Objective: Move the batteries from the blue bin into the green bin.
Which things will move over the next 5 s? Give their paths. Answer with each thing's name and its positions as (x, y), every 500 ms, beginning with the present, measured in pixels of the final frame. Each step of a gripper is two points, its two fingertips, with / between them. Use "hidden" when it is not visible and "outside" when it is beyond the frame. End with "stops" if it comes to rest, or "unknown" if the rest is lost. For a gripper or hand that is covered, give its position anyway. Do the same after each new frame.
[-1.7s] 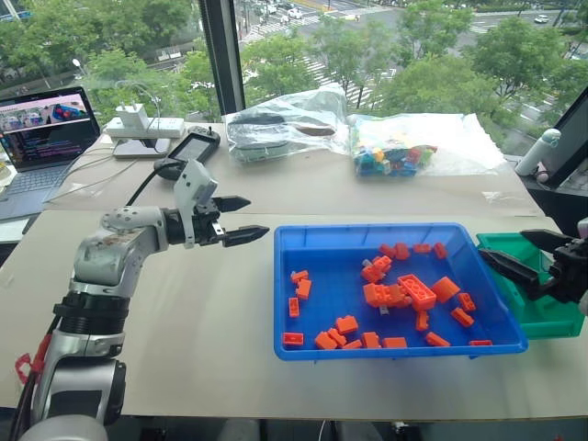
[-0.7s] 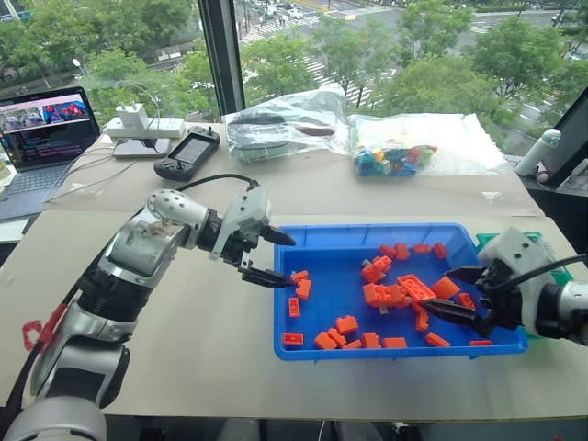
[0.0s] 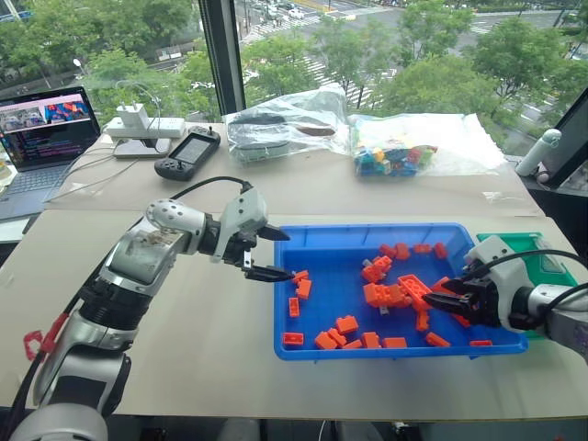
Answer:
large orange brick: (416, 291) (417, 285) (433, 259) (443, 245) (436, 255) stops
gray battery: hidden hidden (419, 295) (419, 295) (419, 295) (419, 295) (418, 295) (416, 294) (451, 246) (491, 241) (517, 286)
left gripper: (290, 239)/(295, 276) (293, 236)/(297, 274) (295, 233)/(300, 272) (296, 231)/(303, 271) (300, 229)/(308, 268) (307, 230)/(314, 268) (305, 231)/(314, 271) (304, 233)/(312, 273) (311, 231)/(320, 270) (321, 227)/(330, 266) (330, 225)/(337, 265)
right gripper: (440, 285)/(422, 297) (435, 284)/(418, 295) (447, 260)/(430, 272) (460, 236)/(437, 252) (449, 249)/(424, 276) (431, 263)/(422, 306) (423, 264)/(427, 301) (417, 282)/(419, 298) (455, 243)/(451, 252) (507, 227)/(500, 235) (549, 251)/(542, 256)

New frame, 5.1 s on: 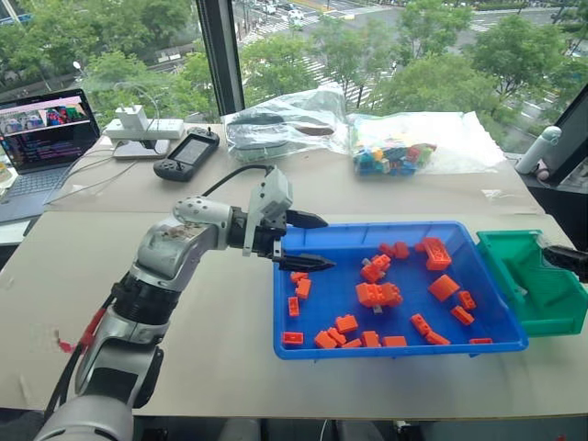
orange brick cluster: (379, 295) (379, 295) (379, 295) (378, 295) (409, 296) (443, 302) (448, 309) stops
gray battery: (376, 301) (376, 301) (376, 301) (374, 301) (373, 300) (373, 300) (373, 300) (373, 300) (374, 304) (460, 269) (525, 268)
left gripper: (328, 225)/(336, 265) (321, 224)/(328, 263) (313, 225)/(321, 262) (307, 227)/(315, 264) (308, 226)/(316, 264) (311, 225)/(319, 263) (313, 224)/(320, 262) (310, 223)/(318, 261) (308, 222)/(316, 260) (312, 223)/(319, 262) (318, 225)/(324, 264)
right gripper: (548, 246)/(541, 252) (452, 259)/(441, 285) (402, 272)/(397, 310) (389, 282)/(388, 310) (422, 287)/(416, 308) (439, 277)/(431, 306) (398, 270)/(390, 308) (383, 276)/(376, 314) (374, 286)/(369, 319) (460, 256)/(447, 284) (533, 246)/(516, 278)

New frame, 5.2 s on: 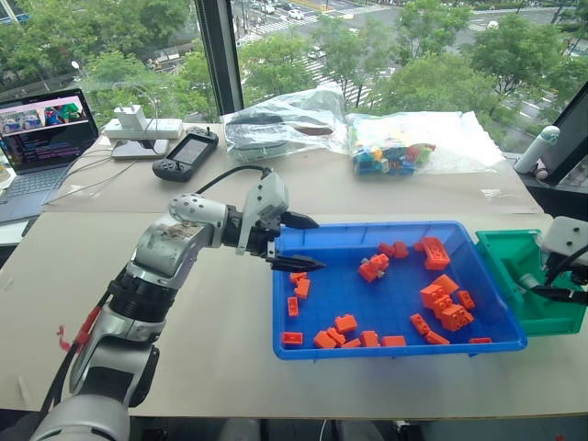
gray battery: (531, 284) hidden hidden hidden (527, 305) hidden hidden hidden hidden hidden hidden
small orange brick: (381, 263) (381, 263) (381, 263) (381, 262) (430, 243) hidden hidden hidden hidden hidden hidden
small orange brick: (370, 273) (370, 273) (370, 273) (370, 273) (370, 273) (370, 273) (369, 273) (367, 280) (367, 288) (372, 314) (373, 321)
right gripper: (544, 256)/(528, 289) (481, 251)/(461, 278) (402, 244)/(378, 264) (388, 256)/(368, 266) (438, 238)/(418, 248) (411, 250)/(393, 262) (378, 261)/(362, 274) (368, 268)/(354, 277) (365, 274)/(352, 284) (364, 266)/(345, 292) (388, 260)/(364, 284)

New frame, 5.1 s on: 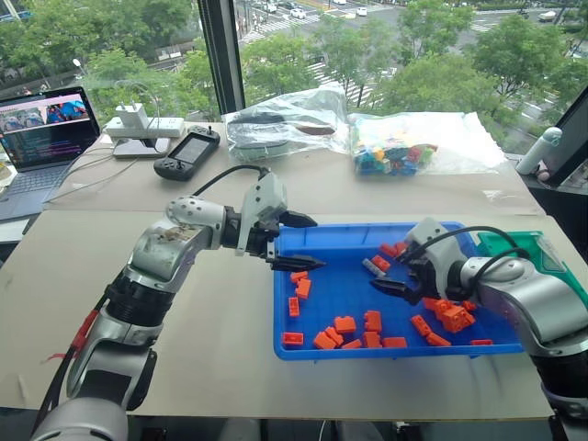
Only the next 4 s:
gray battery: (373, 268) (373, 268) (372, 266) (371, 266) (369, 268) (541, 211) (548, 268) (536, 311) (534, 311)
left gripper: (318, 224)/(326, 264) (318, 224)/(326, 264) (318, 224)/(326, 263) (318, 223)/(325, 262) (318, 222)/(325, 262) (325, 221)/(331, 260) (339, 205)/(345, 246) (336, 192)/(345, 233) (288, 156)/(309, 187)
right gripper: (394, 259)/(369, 282) (385, 277)/(372, 285) (385, 273)/(373, 281) (379, 266)/(366, 276) (380, 267)/(367, 277) (547, 215)/(538, 223) (561, 255)/(543, 277) (564, 243)/(522, 269) (583, 234)/(557, 233)

